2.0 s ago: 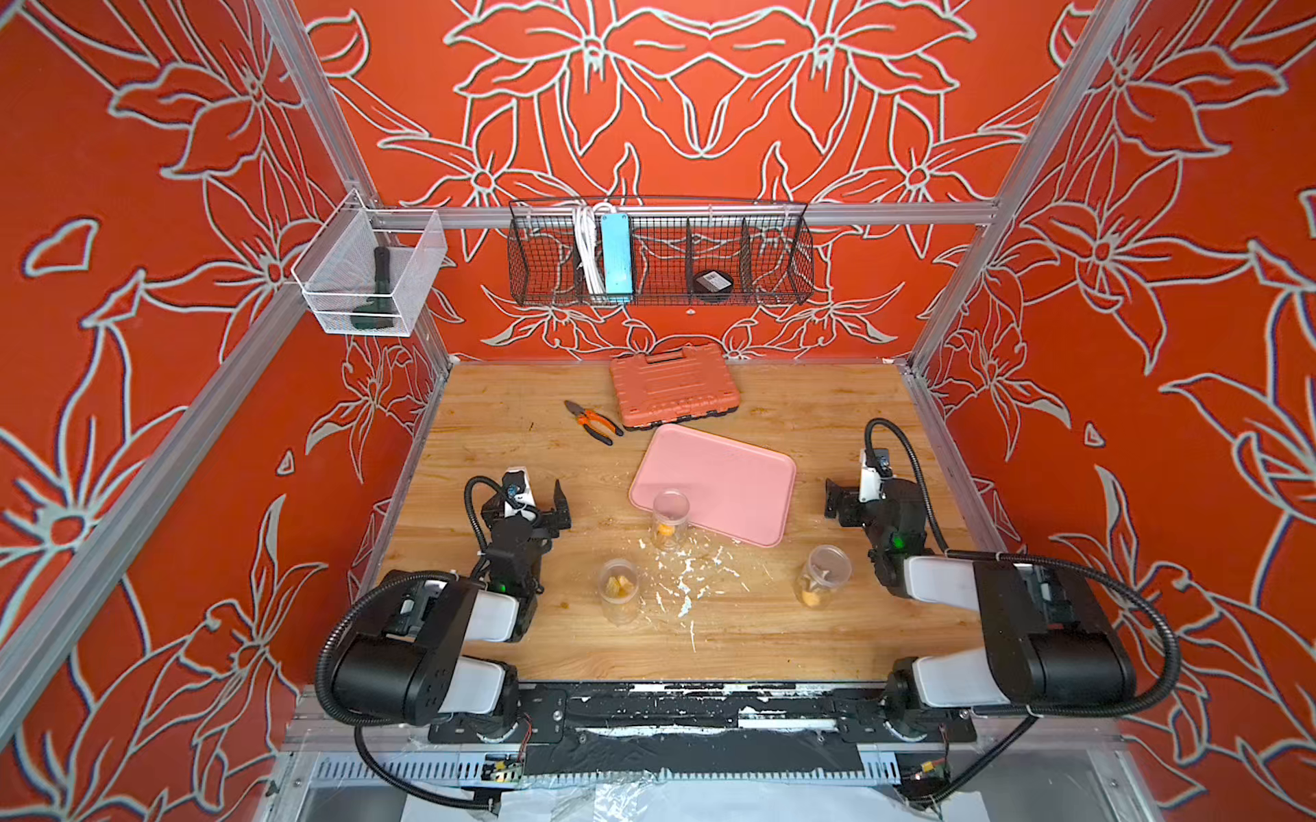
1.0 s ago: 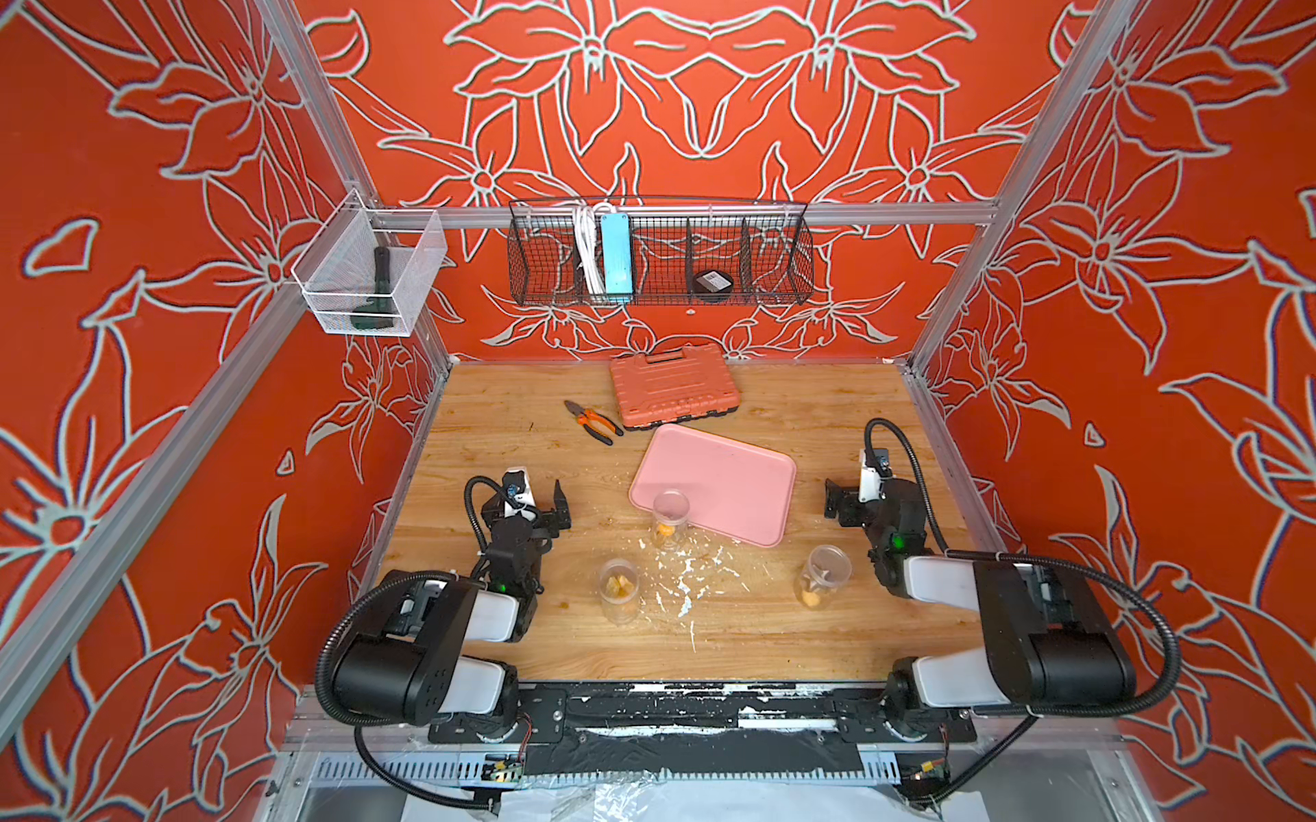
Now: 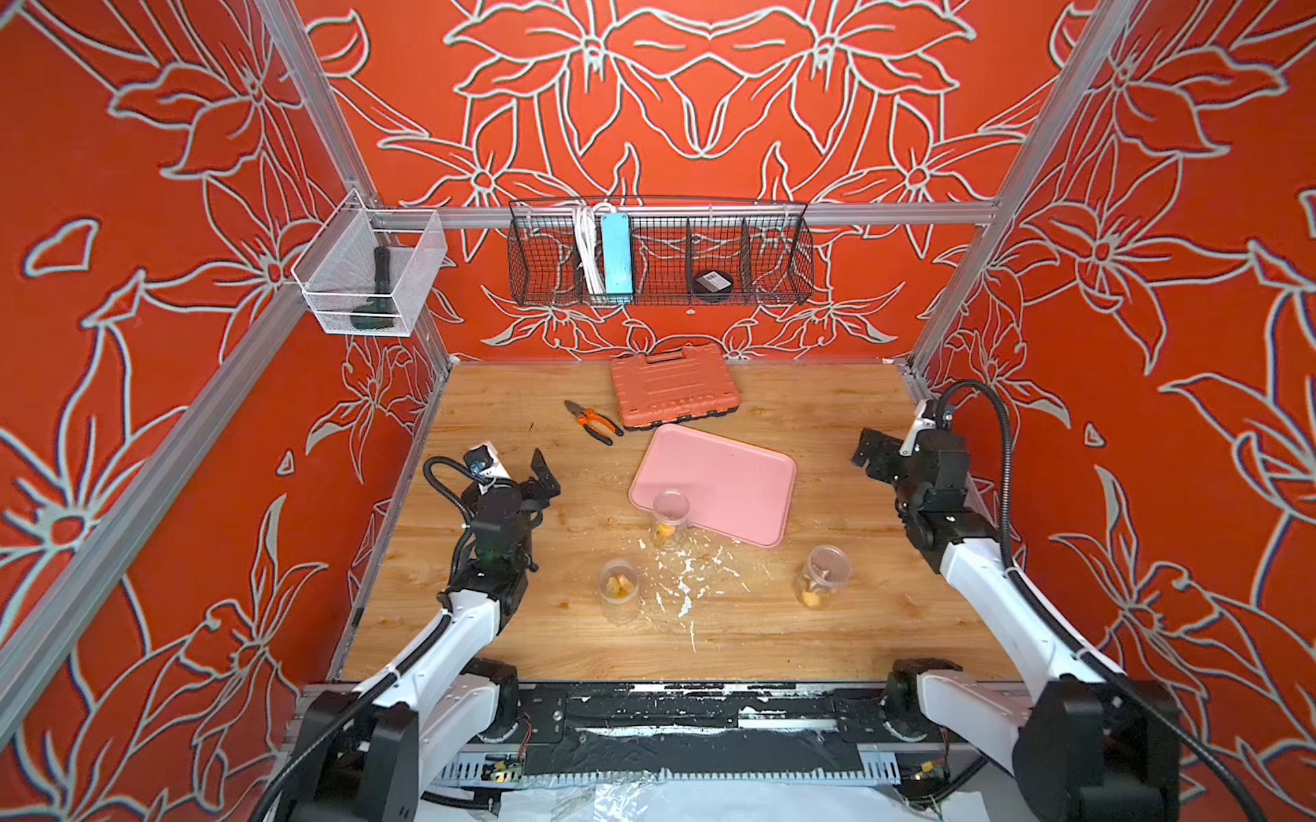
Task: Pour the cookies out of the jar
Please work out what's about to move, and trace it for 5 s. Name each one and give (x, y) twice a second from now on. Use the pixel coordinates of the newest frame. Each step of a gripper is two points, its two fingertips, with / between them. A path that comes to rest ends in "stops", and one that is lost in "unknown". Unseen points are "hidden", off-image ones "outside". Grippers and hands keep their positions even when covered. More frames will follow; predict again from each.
left gripper: (537, 448)/(496, 456) (578, 455)/(547, 468) (614, 494)/(572, 491) (631, 521)/(588, 503) (653, 543)/(614, 518) (660, 549)/(621, 522) stops
right gripper: (853, 458)/(866, 429) (841, 491)/(835, 466) (834, 537)/(814, 513) (846, 565)/(822, 534) (842, 579)/(818, 547) (822, 582)/(802, 557) (814, 592)/(798, 557) stops

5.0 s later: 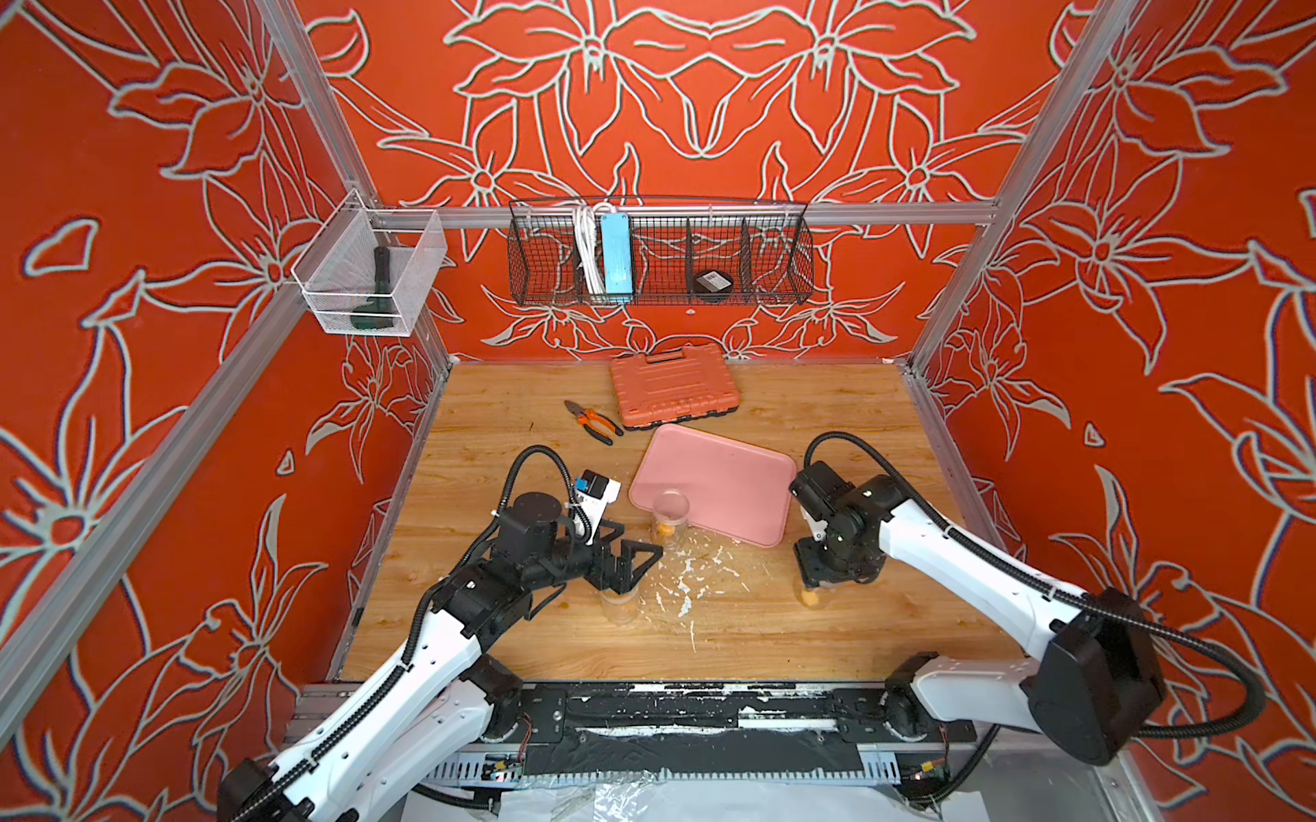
clear plastic cookie jar: (818, 577) (808, 549) (776, 509) (743, 477) (722, 464) (716, 471) (709, 473) stops
clear plastic jar lid: hidden hidden (793, 496) (769, 472) (751, 461) (744, 464) (738, 466) stops
left gripper: (664, 549)/(625, 526) (662, 547)/(621, 524) (677, 521)/(646, 506) (690, 500)/(673, 492) (698, 494)/(688, 482) (701, 487)/(705, 469) stops
right gripper: (808, 586)/(796, 549) (802, 561)/(794, 522) (788, 518)/(773, 496) (769, 484)/(753, 469) (751, 474)/(739, 455) (742, 479)/(730, 458) stops

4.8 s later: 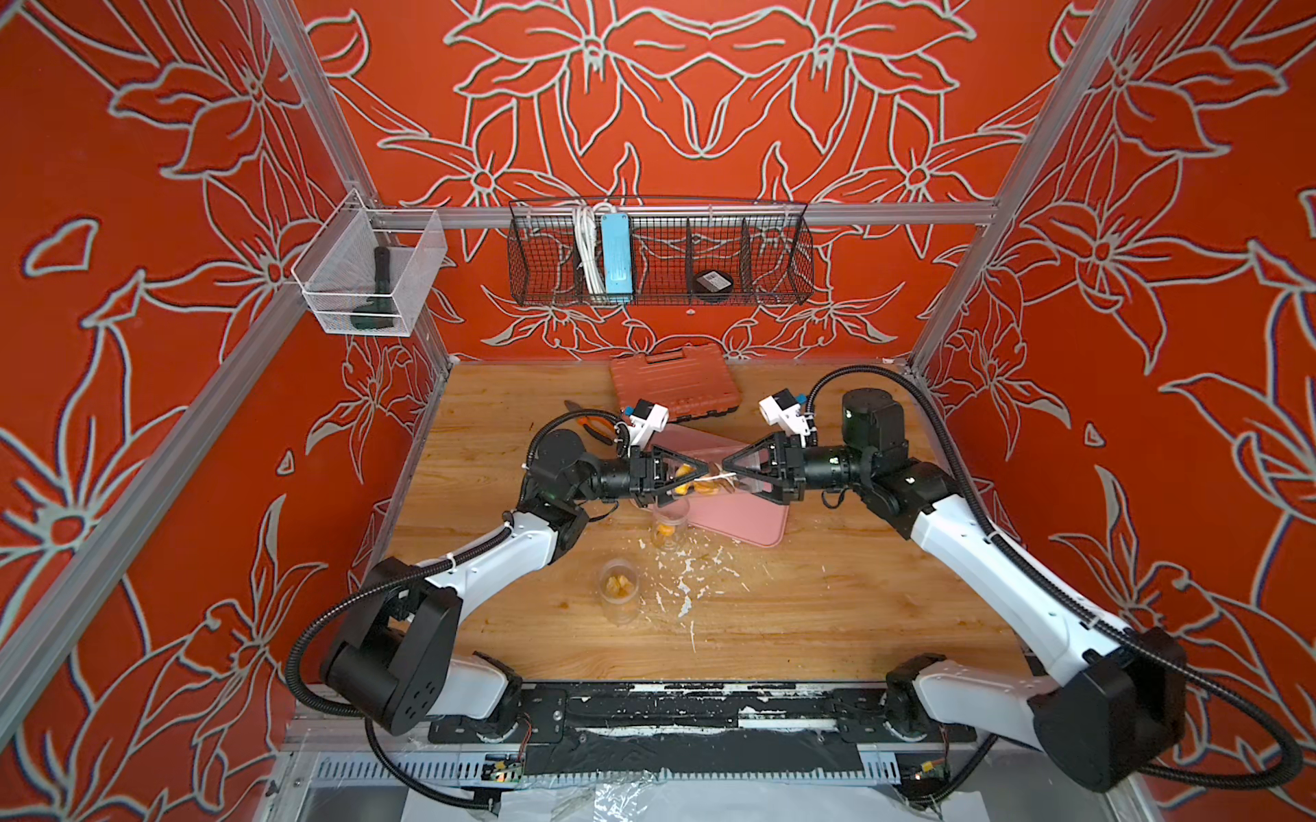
right gripper: (736, 487)/(718, 462) (753, 474)/(739, 451) (762, 464)/(751, 442) (749, 465)/(740, 442) (741, 465)/(734, 442) (737, 469)/(730, 447) (736, 474)/(728, 451) (736, 475)/(728, 453) (736, 475)/(728, 456) stops

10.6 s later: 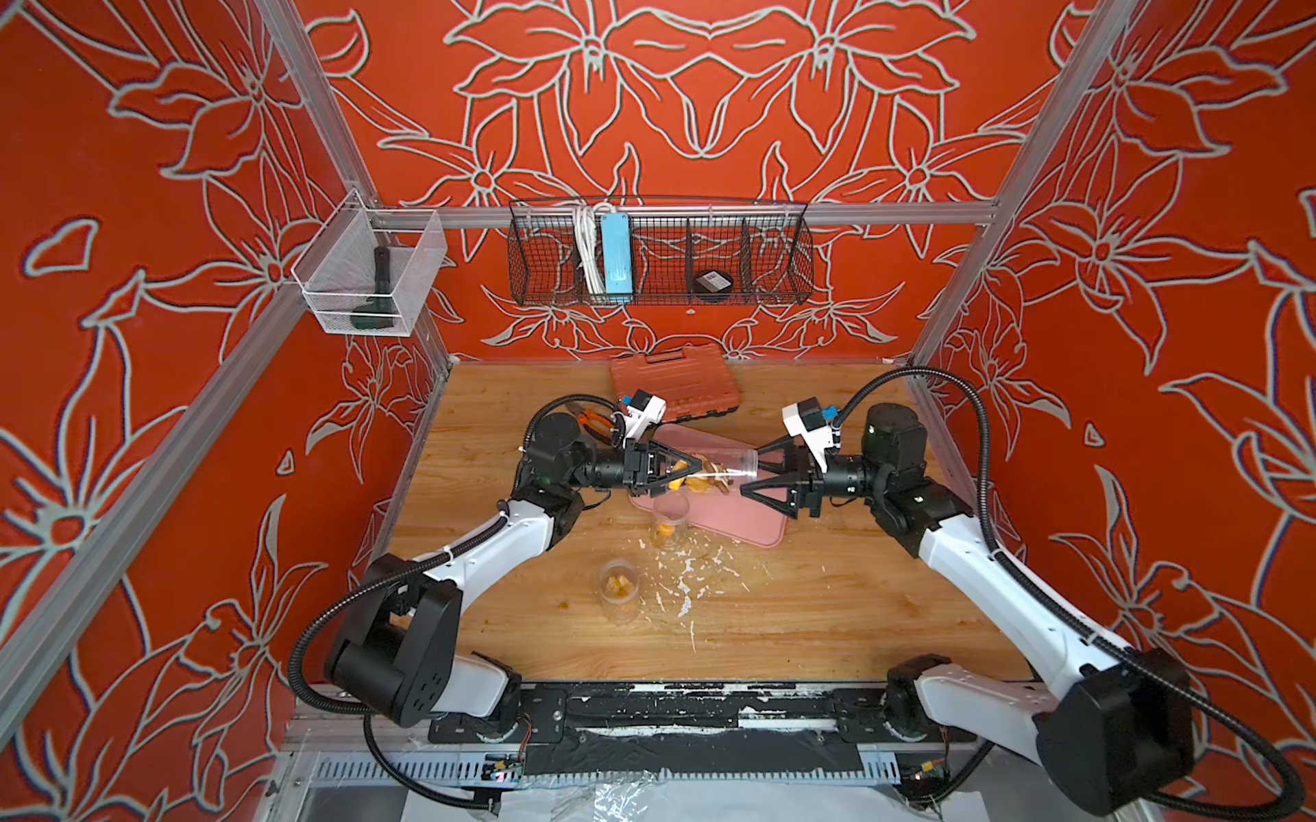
right gripper: (740, 491)/(755, 448) (745, 482)/(758, 440) (747, 479)/(760, 438) (748, 479)/(761, 438) (747, 476)/(759, 435) (745, 466)/(751, 429) (747, 464)/(747, 429) (750, 466)/(746, 432) (753, 470)/(744, 435) (753, 480)/(738, 443) (755, 482)/(742, 451)

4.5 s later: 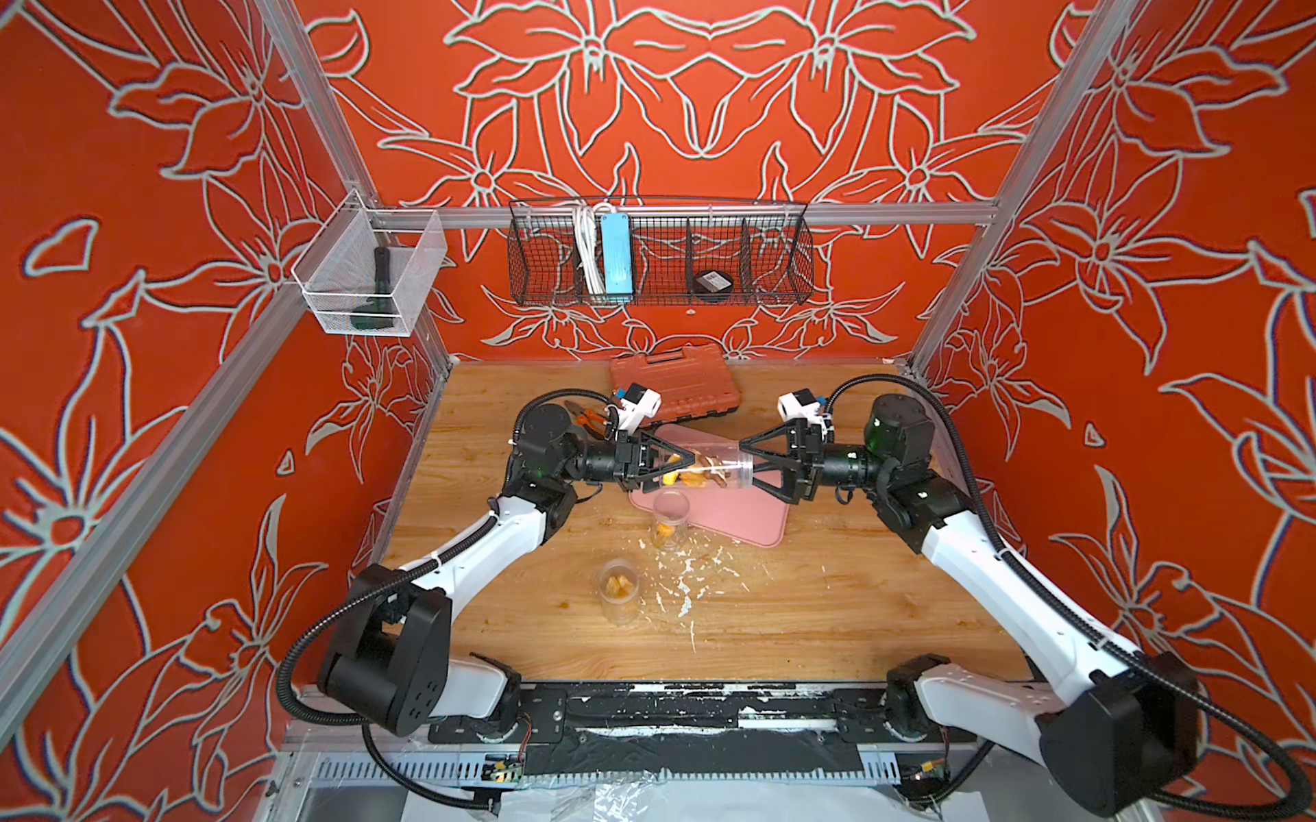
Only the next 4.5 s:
clear plastic jar lid: (746, 464) (749, 469) (752, 473) (760, 469) (775, 461) (791, 478) (807, 511) (822, 545) stops
left gripper: (683, 473)/(695, 456) (685, 475)/(698, 460) (688, 478)/(700, 465) (684, 474)/(696, 460) (681, 471)/(693, 456) (681, 472)/(693, 458) (682, 474)/(694, 460) (683, 477)/(695, 462) (693, 459)/(703, 444) (700, 448)/(710, 433)
right gripper: (753, 481)/(738, 444) (755, 483)/(742, 452) (758, 484)/(747, 459) (760, 476)/(755, 461) (769, 466)/(767, 457) (782, 478)/(782, 464) (794, 503)/(796, 481) (806, 528)/(810, 497) (814, 531)/(804, 510) (813, 540)/(797, 520)

